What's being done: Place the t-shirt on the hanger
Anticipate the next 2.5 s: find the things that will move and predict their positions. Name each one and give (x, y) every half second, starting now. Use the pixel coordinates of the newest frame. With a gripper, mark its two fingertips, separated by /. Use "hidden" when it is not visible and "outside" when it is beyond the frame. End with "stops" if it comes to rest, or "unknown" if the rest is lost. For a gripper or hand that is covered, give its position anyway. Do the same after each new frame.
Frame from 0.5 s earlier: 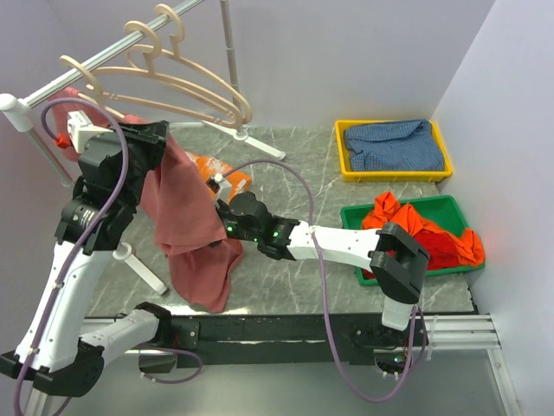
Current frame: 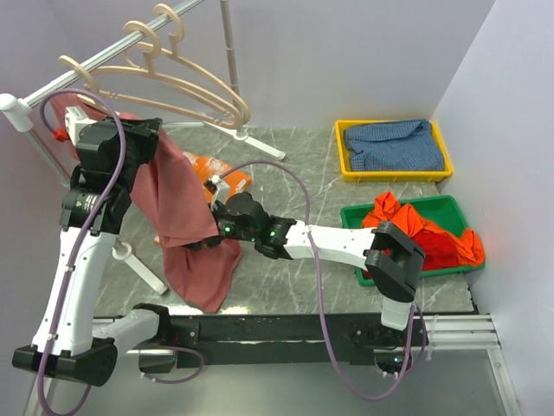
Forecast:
dusty pink t-shirt: (174, 205) (173, 205) (173, 206) (174, 213) stops
robot's left gripper: (157, 125)/(158, 120) (156, 138)/(164, 108) (150, 167)/(166, 143) (130, 140)/(156, 134) (262, 158)/(291, 160) (257, 230)/(286, 235)
robot's right gripper: (174, 242)/(188, 237) (181, 245)/(195, 239) (200, 246)/(215, 239) (241, 231)/(258, 227) (298, 209)/(320, 211) (322, 211)/(344, 217)

